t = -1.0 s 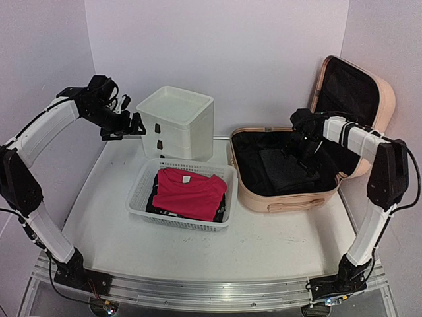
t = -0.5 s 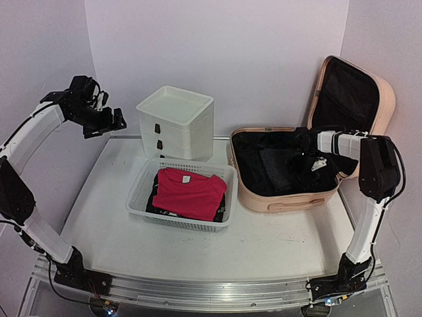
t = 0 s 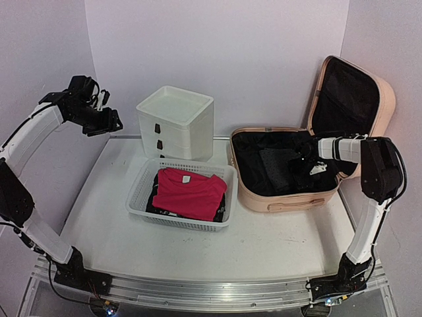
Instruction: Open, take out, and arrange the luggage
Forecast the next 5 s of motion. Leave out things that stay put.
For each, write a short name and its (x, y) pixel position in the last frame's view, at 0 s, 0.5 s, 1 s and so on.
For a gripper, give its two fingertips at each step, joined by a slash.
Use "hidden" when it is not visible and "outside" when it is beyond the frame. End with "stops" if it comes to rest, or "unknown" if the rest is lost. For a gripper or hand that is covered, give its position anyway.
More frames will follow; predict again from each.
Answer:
dark gray dotted cloth: (288, 169) (288, 169) (286, 167) (287, 160) (271, 149) (214, 142) (157, 144) (140, 148) (147, 162) (165, 175) (183, 188)
robot's left gripper: (106, 130)/(122, 127) (107, 130)/(122, 127) (109, 132)/(123, 129) (111, 135)/(125, 130) (117, 137)/(130, 128) (114, 143)/(126, 131) (109, 141)/(121, 129) (107, 142)/(119, 129) (106, 144)/(119, 132) (119, 153)/(131, 140) (159, 183)/(166, 178)
robot's right gripper: (292, 174)/(298, 190) (291, 180)/(293, 187) (296, 177)/(296, 179) (297, 162)/(298, 164) (279, 133)/(281, 134) (212, 123)/(214, 124) (162, 126)/(163, 128) (146, 125)/(147, 127) (173, 165)/(174, 167) (196, 173)/(197, 174) (202, 188)/(208, 189)

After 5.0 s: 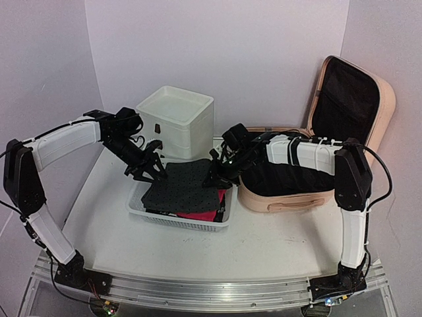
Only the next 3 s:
dark gray dotted cloth: (183, 188) (183, 191) (182, 192) (165, 191) (147, 191) (140, 191) (140, 191)
white plastic basket: (183, 193) (183, 193) (183, 193) (167, 194) (151, 194) (144, 194) (144, 194)
red folded shirt: (189, 193) (189, 193) (189, 193) (173, 195) (156, 196) (149, 197) (149, 197)
black printed garment: (186, 199) (186, 199) (186, 199) (170, 199) (154, 200) (146, 200) (146, 200)
robot's left gripper: (158, 182)/(166, 177) (152, 200)/(158, 199) (150, 208)/(156, 208) (133, 204)/(141, 204) (96, 193)/(112, 190) (77, 85)/(98, 76) (51, 57)/(71, 52)
robot's right gripper: (203, 187)/(207, 189) (207, 191)/(222, 193) (195, 189)/(204, 189) (194, 193)/(209, 193) (225, 136)/(248, 139) (305, 87)/(333, 92) (336, 79)/(363, 82)

